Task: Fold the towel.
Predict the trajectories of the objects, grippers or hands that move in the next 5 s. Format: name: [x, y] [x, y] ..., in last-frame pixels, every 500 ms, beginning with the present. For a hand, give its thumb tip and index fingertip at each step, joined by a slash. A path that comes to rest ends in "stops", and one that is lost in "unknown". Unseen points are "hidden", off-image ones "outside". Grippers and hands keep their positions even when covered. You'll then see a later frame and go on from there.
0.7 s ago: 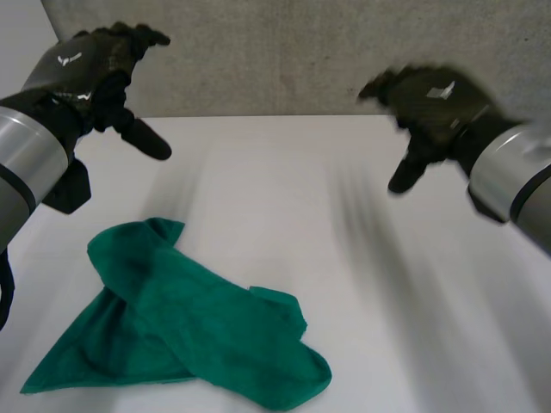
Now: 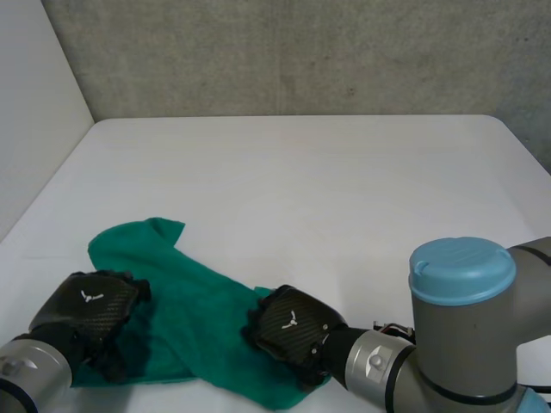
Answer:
green towel: [181, 319] [196, 313] [212, 306] [208, 302] [230, 297] [259, 291] [279, 277] [288, 249] [296, 221] [302, 202] [305, 207]
left robot hand: [119, 377]/[147, 295] [124, 393]/[154, 319] [129, 409]/[161, 342] [145, 394]/[175, 342] [141, 338]/[166, 296] [132, 272]/[150, 237] [130, 232]/[144, 202] [140, 231]/[152, 201] [150, 230]/[160, 200] [153, 226]/[160, 197] [144, 236]/[149, 207]
right robot hand: [297, 379]/[246, 335] [313, 327]/[277, 285] [328, 274]/[307, 236] [329, 277]/[308, 238] [350, 266]/[330, 223] [377, 253]/[358, 203] [395, 247]/[378, 195] [402, 251]/[388, 206] [408, 255]/[398, 216] [420, 257]/[414, 227] [450, 266]/[441, 242]

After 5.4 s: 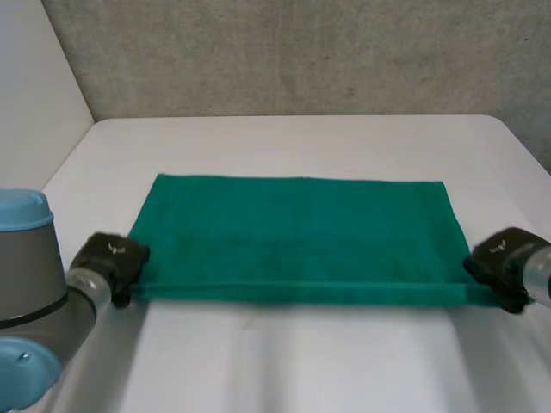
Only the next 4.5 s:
green towel: [307, 242] [311, 230] [318, 222] [338, 225] [358, 228] [335, 231] [294, 234] [302, 235] [297, 241] [272, 248]
left robot hand: [126, 300]/[144, 268] [166, 233]/[180, 203] [197, 184]/[208, 152] [190, 206]/[200, 156] [182, 229]/[192, 159] [176, 234]/[185, 156] [193, 227]/[204, 147] [250, 237]/[263, 162] [221, 256]/[229, 181] [194, 244]/[201, 162]
right robot hand: [506, 306]/[469, 268] [467, 238]/[445, 206] [444, 187]/[435, 159] [488, 200]/[478, 169] [532, 213]/[521, 178] [423, 226]/[407, 191] [282, 241]/[263, 201] [380, 257]/[370, 206] [341, 263]/[326, 231] [253, 282]/[220, 247]

